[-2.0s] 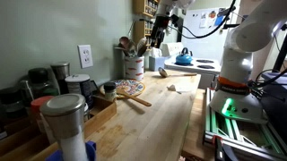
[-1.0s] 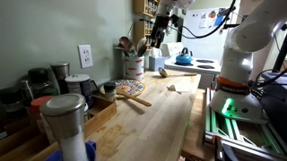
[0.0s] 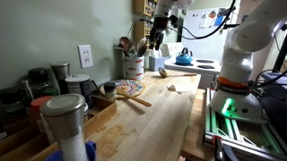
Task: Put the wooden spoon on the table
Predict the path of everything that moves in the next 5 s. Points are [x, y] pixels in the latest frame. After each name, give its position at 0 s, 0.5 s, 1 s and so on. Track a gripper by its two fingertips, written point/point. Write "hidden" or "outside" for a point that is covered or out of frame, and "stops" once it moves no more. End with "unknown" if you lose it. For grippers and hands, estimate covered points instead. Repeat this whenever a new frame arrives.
wooden spoon: [130, 96] [130, 96] [130, 96] [130, 96] [130, 96] [130, 96] [129, 96] [129, 96] [131, 91] [132, 74] [141, 68]
gripper: [156, 50]/[152, 49] [153, 64]/[146, 66] [148, 75]/[138, 79] [147, 75]/[137, 79] [143, 83]/[132, 87] [140, 91]/[129, 96] [139, 96]/[128, 101] [134, 99]/[130, 100] [135, 94]/[132, 95] [138, 77]/[135, 78] [144, 65]/[141, 66]

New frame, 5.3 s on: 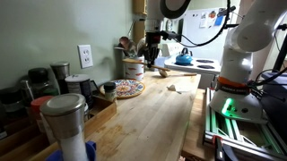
wooden spoon: [146, 64] [155, 68] [160, 71] [163, 75] [163, 77] [163, 78] [161, 77] [159, 78] [157, 80] stops
gripper: [151, 66]/[149, 67] [161, 69]/[159, 70] [165, 72]/[164, 73] [171, 76]/[169, 77] [170, 78]/[167, 79] [168, 79]/[166, 79] [167, 79]/[164, 79] [163, 79]/[160, 79] [161, 82]/[157, 82] [162, 81]/[154, 82] [160, 75]/[149, 77]

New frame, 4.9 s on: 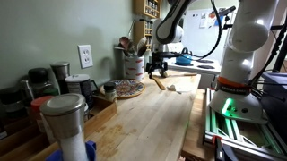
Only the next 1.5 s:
gripper: [161, 77]/[151, 79] [157, 69]/[149, 72] [159, 64]/[152, 67] [159, 64]/[152, 68]

